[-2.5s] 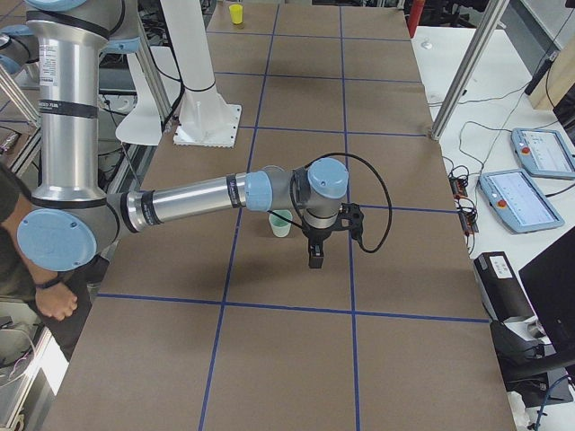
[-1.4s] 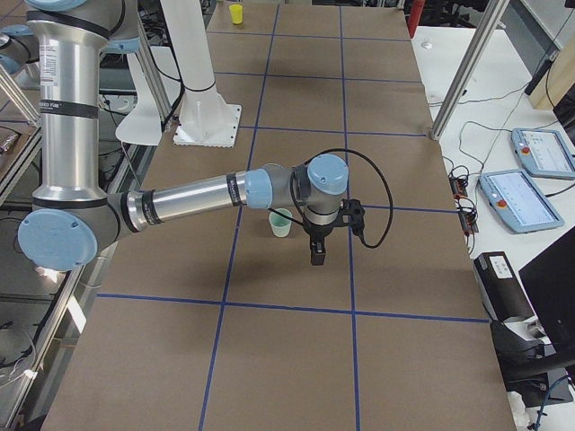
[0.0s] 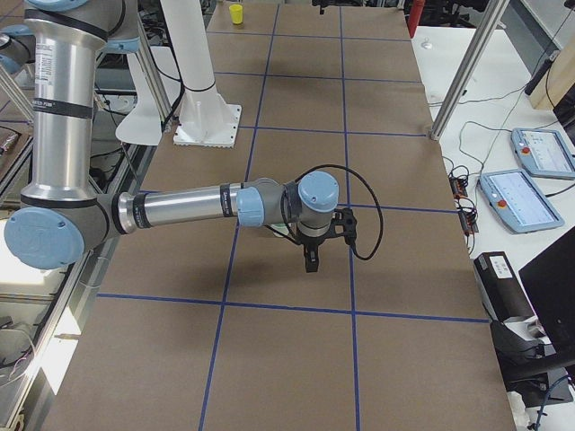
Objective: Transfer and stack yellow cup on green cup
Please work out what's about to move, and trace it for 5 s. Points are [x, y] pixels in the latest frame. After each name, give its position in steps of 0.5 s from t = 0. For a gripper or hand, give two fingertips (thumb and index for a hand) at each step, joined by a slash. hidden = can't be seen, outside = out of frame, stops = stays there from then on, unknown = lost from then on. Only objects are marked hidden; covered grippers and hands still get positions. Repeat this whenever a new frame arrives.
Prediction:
hand on the right: outside outside outside [558, 18]/[552, 16] [552, 20]/[546, 17] [548, 19]/[542, 17] [545, 19]/[539, 16] [543, 19]/[537, 16] stops
robot's left gripper: [314, 6]/[320, 14] [306, 19]/[317, 28] [293, 18]/[306, 27] [272, 16]/[287, 20] [252, 20]/[266, 22] [241, 22]/[254, 22] [237, 19]/[250, 19] [234, 19]/[247, 19] stops
robot's right gripper: [306, 237]/[309, 266] [306, 234]/[309, 263] [303, 227]/[306, 256] [299, 225]/[303, 253] [298, 226]/[302, 254] [298, 227]/[302, 255] [295, 227]/[299, 254] stops

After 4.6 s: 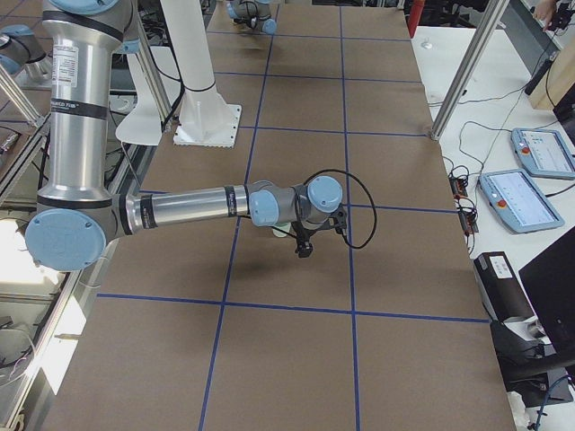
hand on the right: [541, 20]/[534, 17] [540, 20]/[533, 17] [539, 20]/[532, 16] [540, 19]/[533, 15] [542, 17]/[536, 13] [547, 17]/[541, 13] [551, 16]/[546, 12] [557, 14]/[552, 11] [560, 13]/[555, 11] outside outside
robot's left gripper: [233, 18]/[245, 17] [232, 19]/[244, 18] [229, 20]/[241, 19] [229, 20]/[241, 18] [229, 14]/[238, 13] [230, 1]/outside outside outside outside/[255, 1] outside/[261, 3] outside/[281, 3]
robot's right gripper: [294, 224]/[298, 250] [294, 223]/[298, 250] [293, 223]/[298, 250] [293, 224]/[297, 250] [293, 223]/[297, 250] [293, 224]/[298, 251] [294, 224]/[299, 250] [297, 221]/[303, 247] [300, 219]/[306, 245] [302, 220]/[308, 246] [305, 221]/[312, 247]

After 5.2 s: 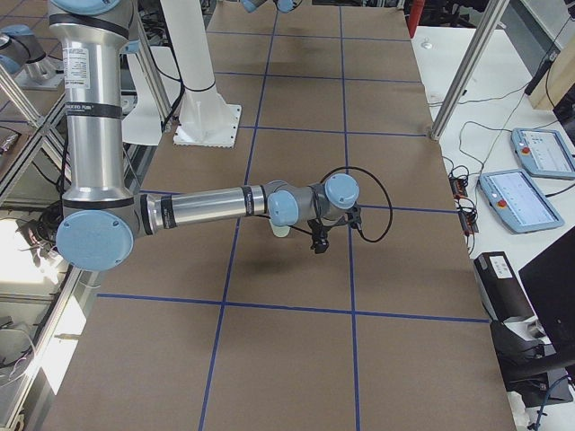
yellow cup: hidden [323, 13] [331, 29] [343, 55] [354, 81] [334, 101] hidden hidden hidden hidden hidden
robot's left gripper: outside/[288, 2] [304, 6]/[313, 13] [332, 24]/[340, 33] [357, 53]/[361, 62] [359, 84]/[356, 92] [337, 106]/[328, 111] [306, 121]/[293, 122] [303, 123]/[290, 124] [309, 120]/[295, 123] [312, 120]/[299, 124] [311, 122]/[298, 127]
robot's right gripper: [307, 220]/[313, 246] [316, 215]/[323, 241] [333, 205]/[340, 230] [348, 184]/[353, 208] [354, 160]/[357, 182] [352, 141]/[354, 162] [343, 126]/[344, 147] [337, 116]/[338, 138] [324, 109]/[323, 131] [317, 109]/[316, 131] [308, 112]/[308, 133]

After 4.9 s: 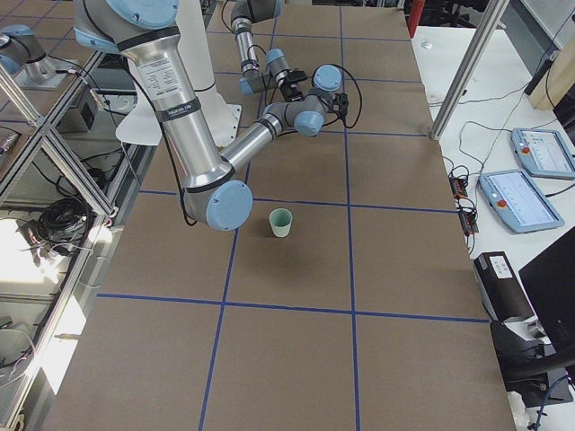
yellow cup: hidden hidden hidden hidden hidden hidden hidden hidden hidden [314, 179] [300, 193]
robot's left gripper: [312, 122]/[298, 126] [310, 124]/[297, 128] [307, 125]/[294, 129] [304, 127]/[291, 131] [304, 129]/[290, 133] [303, 130]/[290, 134] [303, 131]/[289, 135] [300, 130]/[281, 135] [301, 128]/[282, 134] [318, 118]/[303, 128] [335, 115]/[324, 125]
robot's right gripper: [310, 112]/[310, 133] [304, 113]/[305, 134] [304, 115]/[304, 135] [302, 118]/[303, 136] [301, 122]/[301, 137] [300, 125]/[300, 137] [299, 129]/[299, 135] [302, 133]/[302, 133] [312, 143]/[312, 144] [317, 176]/[317, 176] [293, 211]/[293, 212]

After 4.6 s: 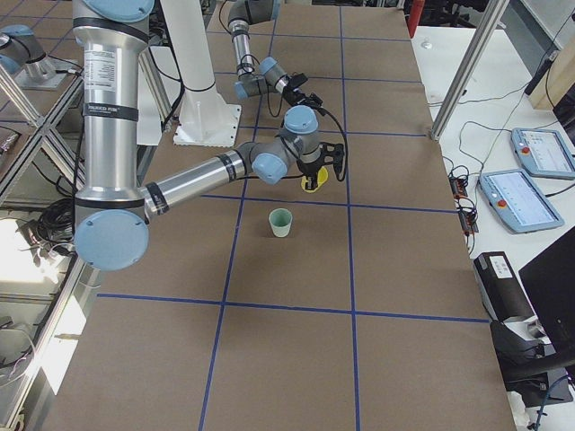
yellow cup: [314, 179] [296, 197] [283, 209] [283, 210] [283, 210] [282, 213] [282, 217] [281, 220] [281, 220] [281, 220] hidden
robot's left gripper: [323, 115]/[308, 126] [336, 115]/[325, 125] [337, 115]/[326, 125] [336, 115]/[326, 125] [336, 115]/[326, 125] [336, 115]/[326, 125] [336, 115]/[326, 125] [336, 115]/[326, 124] [343, 112]/[334, 121] [375, 85]/[371, 97] [389, 44]/[388, 57]
robot's right gripper: [315, 185]/[314, 186] [288, 213]/[288, 214] [283, 215]/[283, 216] [283, 216]/[283, 216] [283, 215]/[283, 216] [286, 214]/[286, 215] [286, 216]/[286, 217] [286, 212]/[285, 221] [289, 204]/[286, 227] [312, 209]/[308, 233] [336, 225]/[333, 251]

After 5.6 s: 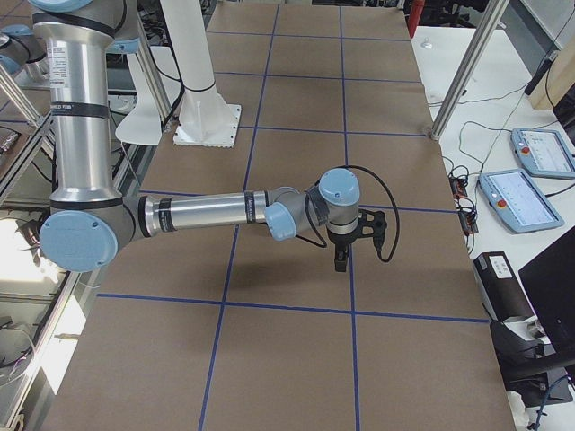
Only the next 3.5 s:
robot's left gripper: outside/[378, 5] outside outside outside stops
robot's right gripper: [346, 238]/[343, 267] [347, 241]/[344, 270] [340, 246]/[337, 274] stops

